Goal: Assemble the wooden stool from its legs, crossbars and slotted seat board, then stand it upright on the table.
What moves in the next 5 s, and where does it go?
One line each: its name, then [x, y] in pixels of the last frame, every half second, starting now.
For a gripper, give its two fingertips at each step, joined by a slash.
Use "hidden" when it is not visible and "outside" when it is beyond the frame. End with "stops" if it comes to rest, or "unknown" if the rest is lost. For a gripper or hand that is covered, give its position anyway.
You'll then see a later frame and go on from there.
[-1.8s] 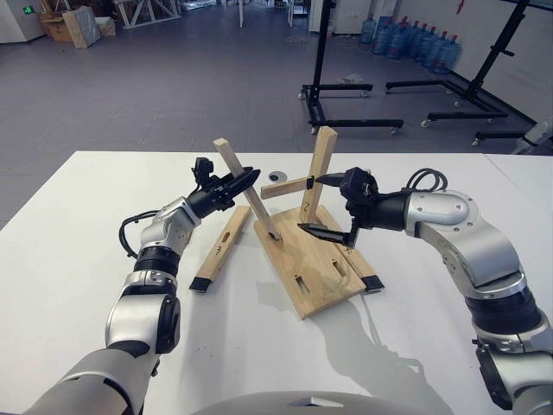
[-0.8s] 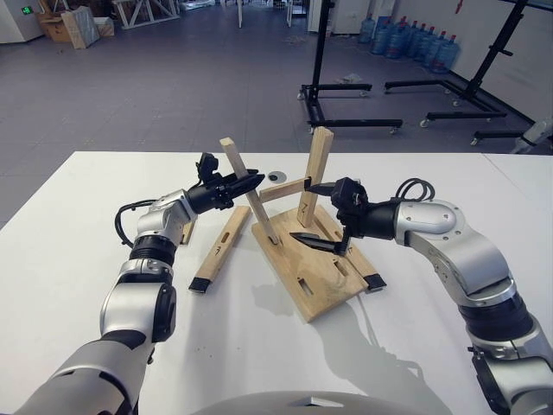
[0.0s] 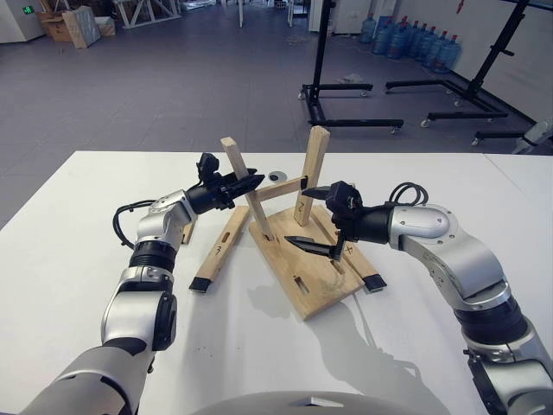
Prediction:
slotted wooden seat board: [305, 259] [301, 252] [298, 246] [296, 244] [298, 245] [302, 248] [305, 251] [312, 257] [322, 265] stops
wooden leg marked 1: [248, 190] [242, 191] [240, 192] [241, 191] [243, 191] [247, 193] [251, 196] [254, 200] [262, 204] [269, 204] [272, 205]
wooden leg marked 2: [311, 176] [302, 172] [296, 168] [292, 166] [293, 166] [297, 168] [301, 171] [307, 175] [319, 180] [327, 182] [333, 182]
short wooden crossbar: [282, 188] [275, 187] [270, 185] [268, 182] [268, 182] [272, 184] [275, 187] [281, 191] [291, 197] [298, 198] [303, 199]
left gripper: [257, 169]/[264, 176] [249, 170]/[259, 177] [246, 171]/[258, 179] [248, 171]/[261, 180] [249, 171]/[262, 179] [254, 173]/[266, 181] [258, 177]/[270, 184] [262, 181]/[274, 188] [271, 185]/[282, 194] [279, 188]/[290, 199] [278, 191]/[293, 208]
right gripper: [301, 193]/[284, 237] [303, 194]/[286, 237] [304, 196]/[288, 238] [314, 144]/[288, 191] [313, 73]/[281, 126] [281, 93]/[264, 144] [278, 114]/[265, 161] [284, 134]/[269, 176] [293, 136]/[274, 177] [299, 134]/[283, 178] [304, 133]/[289, 178]

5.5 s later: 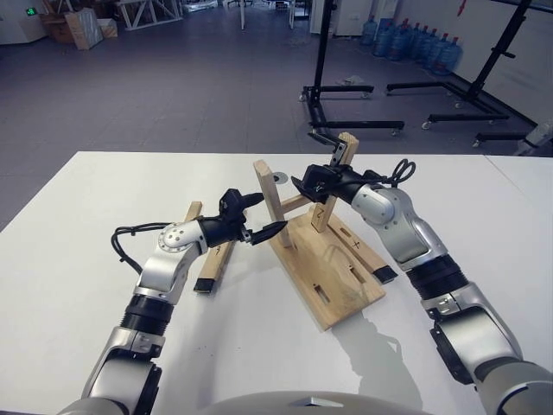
short wooden crossbar: [190, 222] [190, 222] [190, 222] [189, 222] [188, 222] [186, 215] [188, 158] [228, 23] [264, 36] [280, 44] [281, 43]
left gripper: [265, 195]/[288, 222] [206, 182]/[237, 201] [149, 211]/[188, 213] [161, 223]/[192, 225] [171, 224]/[191, 226] [177, 220]/[190, 221] [179, 161]/[193, 165] [216, 22]/[237, 34] [249, 38]/[269, 49] [264, 49]/[283, 61] [264, 50]/[283, 62]
right gripper: [308, 133]/[291, 177] [318, 31]/[281, 93] [464, 31]/[409, 34] [491, 54]/[432, 54] [478, 58]/[421, 57] [468, 62]/[413, 60] [448, 53]/[399, 50] [354, 0]/[325, 6] [303, 0]/[288, 27] [287, 0]/[283, 26] [279, 0]/[288, 16]

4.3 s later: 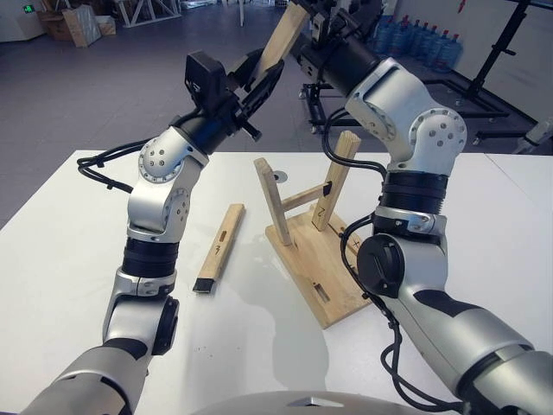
short wooden crossbar: [280, 44] [281, 43] [287, 42] [301, 40] [438, 91] [392, 186] [367, 205] [364, 208] stops
left gripper: [264, 48]/[283, 61] [264, 49]/[283, 62] [262, 57]/[284, 71] [258, 76]/[286, 96] [136, 16]/[172, 20] [137, 80]/[168, 73] [153, 103]/[183, 95] [159, 106]/[189, 99] [163, 109]/[194, 103] [165, 109]/[197, 106] [168, 109]/[201, 107]
right gripper: [289, 0]/[281, 30] [282, 0]/[286, 20] [283, 0]/[295, 12] [299, 0]/[313, 6] [437, 61]/[452, 58] [387, 161]/[401, 159] [361, 181]/[376, 181] [358, 184]/[372, 184] [357, 186]/[372, 185] [356, 188]/[369, 187] [352, 187]/[366, 185]

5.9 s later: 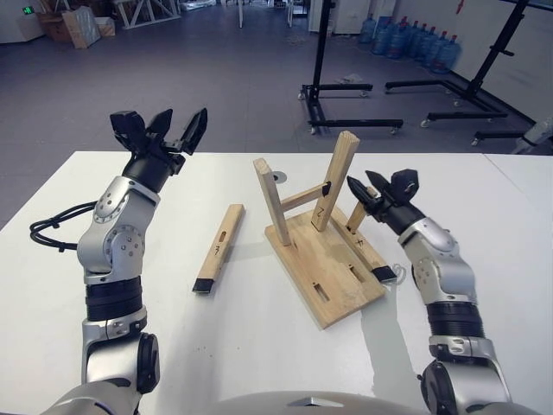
short wooden crossbar: [361, 210] [361, 210] [361, 210] [359, 211] [356, 212] [354, 213] [354, 213] [354, 213] [359, 211] [499, 75] [391, 75]
wooden leg marked 4: [358, 242] [358, 242] [358, 242] [357, 242] [356, 243] [355, 243] [355, 243] [355, 243] [360, 241] [433, 111] [291, 113]
left gripper: [172, 109]/[206, 108] [175, 109]/[209, 108] [175, 109]/[209, 108] [188, 151]/[223, 154] [201, 193]/[237, 201] [210, 218]/[247, 227] [214, 216]/[252, 223] [219, 214]/[257, 220] [213, 208]/[250, 212] [210, 134]/[213, 145] [257, 117]/[257, 123]
right gripper: [347, 176]/[365, 170] [406, 85]/[449, 83] [375, 131]/[408, 128] [372, 175]/[402, 170] [368, 219]/[395, 212] [364, 247]/[388, 238] [357, 250]/[378, 239] [350, 253]/[369, 241] [356, 251]/[373, 241] [435, 146]/[462, 133] [318, 179]/[334, 156]

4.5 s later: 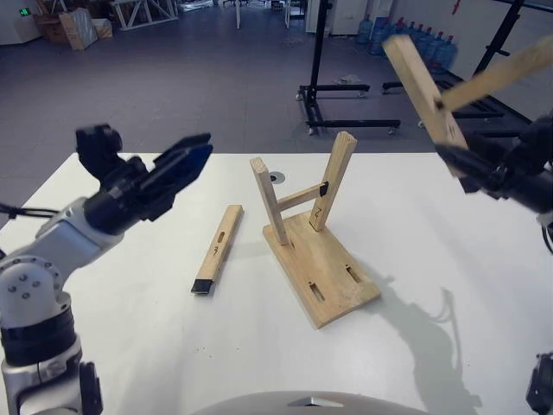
slotted wooden seat board: [320, 266] [320, 266] [320, 266] [320, 266] [320, 266] [320, 266] [317, 267] [304, 268] [290, 270] stops
wooden leg marked 1: [270, 202] [270, 202] [270, 202] [270, 202] [270, 202] [270, 202] [270, 201] [265, 196] [261, 191] stops
wooden leg marked 2: [333, 182] [333, 182] [333, 182] [333, 182] [333, 182] [333, 182] [333, 184] [334, 189] stops
short wooden crossbar: [499, 75] [391, 75] [363, 92] [335, 108] [327, 122] [318, 135] [310, 153] [306, 186] [302, 220] [302, 244] [306, 247]
wooden leg marked 4: [433, 111] [291, 113] [272, 129] [253, 145] [250, 152] [248, 159] [246, 169] [247, 194] [248, 219] [255, 245] [258, 245]
left gripper: [210, 134]/[213, 145] [257, 117]/[257, 123] [256, 97]/[249, 89] [256, 77]/[241, 55] [254, 85]/[247, 72] [252, 93]/[253, 89] [252, 106]/[259, 111] [260, 139]/[266, 150] [268, 171]/[272, 189] [272, 201]/[275, 218] [277, 203]/[279, 224]
right gripper: [435, 146]/[462, 133] [318, 179]/[334, 156] [299, 191]/[315, 169] [281, 202]/[296, 182] [313, 214]/[332, 190] [344, 225]/[368, 198] [368, 239]/[394, 208] [360, 262]/[383, 230] [353, 284]/[372, 252] [344, 282]/[360, 248] [340, 285]/[355, 251]

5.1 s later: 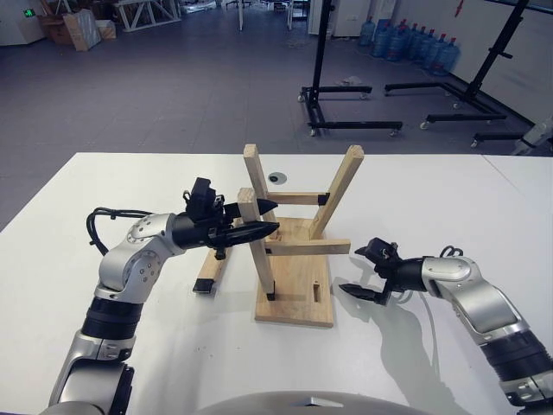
wooden leg marked 1: [261, 191] [261, 188] [262, 189] [255, 192] [249, 195] [243, 197] stops
wooden leg marked 2: [336, 193] [333, 188] [334, 187] [327, 187] [320, 188] [314, 188] stops
short wooden crossbar: [298, 199] [296, 194] [297, 194] [291, 195] [285, 197] [278, 198] stops
short wooden crossbar: [307, 247] [312, 260] [314, 264] [312, 265] stops
wooden leg marked 3: [219, 248] [219, 248] [219, 248] [219, 248] [219, 248] [219, 248] [218, 247] [204, 237] [140, 97] [249, 9] [311, 76]
wooden leg marked 4: [258, 245] [264, 256] [266, 260] [263, 264] [260, 268] [257, 272] stops
left gripper: [278, 204]/[280, 225] [286, 227]/[289, 253] [289, 234]/[292, 262] [259, 239]/[273, 260] [228, 244]/[253, 257] [197, 249]/[234, 255] [203, 256]/[223, 259] [190, 249]/[209, 251] [123, 124]/[151, 124] [231, 23]/[263, 24] [278, 109]/[302, 124]
right gripper: [339, 285]/[354, 252] [333, 292]/[353, 256] [334, 294]/[355, 258] [335, 290]/[357, 256] [336, 285]/[359, 255] [337, 281]/[361, 254] [333, 282]/[357, 254] [333, 280]/[356, 253] [394, 205]/[434, 191] [427, 7]/[411, 24] [377, 3]/[429, 0]

